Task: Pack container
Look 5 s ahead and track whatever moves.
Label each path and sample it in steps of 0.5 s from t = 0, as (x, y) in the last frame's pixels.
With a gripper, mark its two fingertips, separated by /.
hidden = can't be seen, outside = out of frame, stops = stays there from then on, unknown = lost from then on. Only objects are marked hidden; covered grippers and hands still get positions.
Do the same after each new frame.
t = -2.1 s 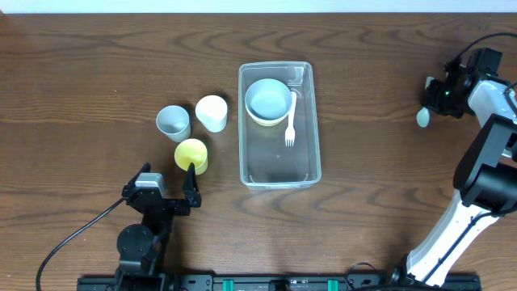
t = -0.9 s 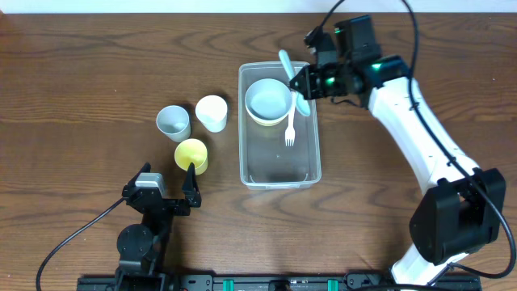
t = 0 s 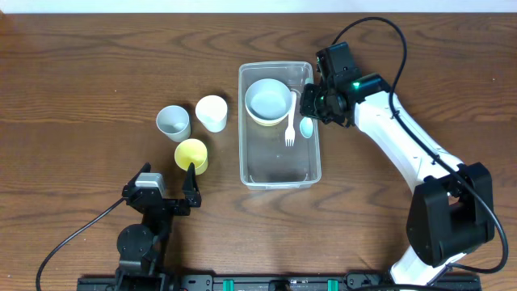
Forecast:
light blue plastic spoon: (308, 111) (299, 126) stops
yellow cup: (191, 156) (191, 156) (191, 156) (191, 156) (191, 156) (191, 156) (191, 156) (191, 156) (191, 156) (203, 153) (229, 136)
robot's left gripper: (150, 163)/(191, 164) (150, 163)/(191, 164) (150, 163)/(191, 164) (151, 163)/(191, 165) (152, 160)/(193, 162) (161, 155)/(202, 149) (173, 154)/(211, 155) (193, 147)/(223, 154) (203, 163)/(219, 166) (207, 166)/(208, 166) (199, 148)/(200, 149)
robot's right gripper: (303, 107)/(309, 109) (290, 98)/(313, 102) (390, 81)/(422, 104) (430, 88)/(459, 118) stops

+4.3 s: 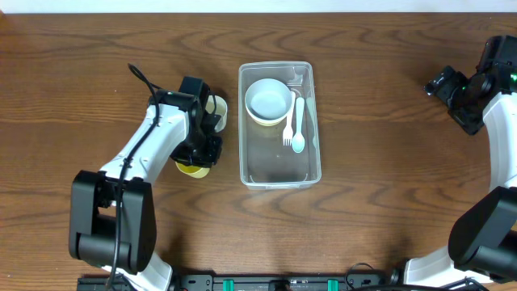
yellow cup: (193, 160) (218, 143) (244, 126) (255, 128) (262, 133) hidden hidden hidden (252, 137) stops
robot's left gripper: (209, 163)/(210, 163) (203, 163)/(204, 163) (235, 132)/(236, 133) (276, 142)/(277, 142) (269, 140)/(270, 140) (259, 137)/(264, 140) (254, 133)/(268, 143) (204, 94)/(225, 100) (161, 108)/(180, 106) (169, 121)/(187, 119) (174, 128)/(191, 126)

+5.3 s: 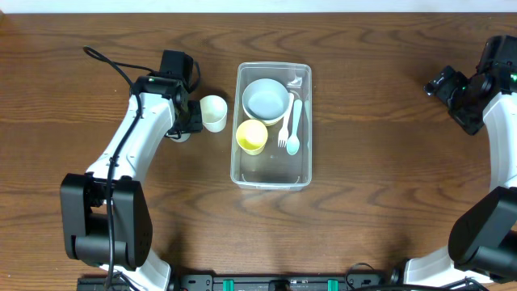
grey-blue cup: (174, 123) (173, 126) (171, 133) hidden hidden hidden hidden (284, 154) (284, 153) hidden hidden
robot's left gripper: (175, 125)/(193, 124) (183, 135)/(194, 135) (188, 135)/(189, 135) (180, 130)/(181, 130) (244, 135)/(245, 136) (287, 151)/(288, 152) (298, 162)/(299, 162) (295, 153)/(301, 158) (297, 152)/(302, 156) (292, 161)/(293, 162) (290, 164)/(290, 164)

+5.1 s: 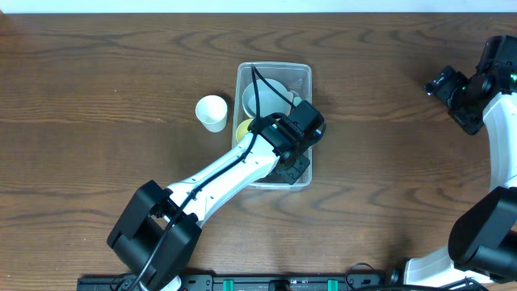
robot's left gripper: (288, 165)/(289, 165) (286, 160)/(286, 160) (281, 162)/(282, 163) (272, 172)/(273, 172) (261, 180)/(262, 181) (255, 168)/(266, 183) (231, 98)/(251, 110) (183, 84)/(202, 86) (178, 102)/(195, 100) (187, 115)/(200, 114) (195, 115)/(196, 115)

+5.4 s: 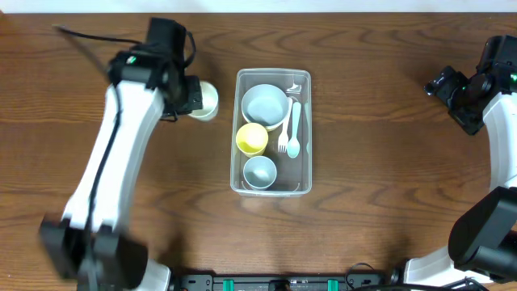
white cup: (201, 100) (269, 136) (293, 161) (296, 163) (295, 164) (286, 161) stops
robot's left gripper: (186, 101)/(187, 101) (254, 128)/(254, 128) (278, 150)/(279, 151) (283, 152)/(284, 153) (283, 152)/(285, 153) (283, 150)/(287, 152) (249, 117)/(273, 127) (133, 113)/(187, 119) outside/(72, 184) (53, 160)/(112, 145) (119, 159)/(165, 155)

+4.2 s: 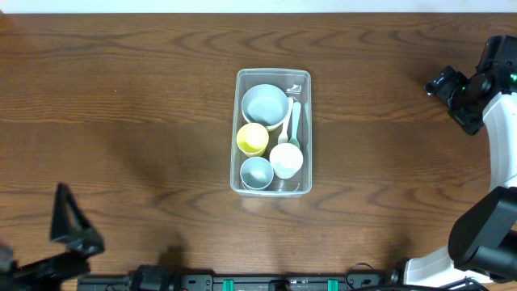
robot's left gripper: outside/(63, 178) (90, 151)/(142, 143) (129, 161)/(172, 158) (136, 165)/(177, 162) stops
robot's right gripper: (430, 88)/(459, 118) (430, 88)/(459, 118) (430, 88)/(459, 118) (430, 88)/(459, 118) (430, 88)/(459, 118) (422, 87)/(452, 115) (353, 76)/(401, 85) (377, 83)/(428, 84) (371, 146)/(414, 143) (365, 161)/(406, 159) (368, 162)/(409, 161)

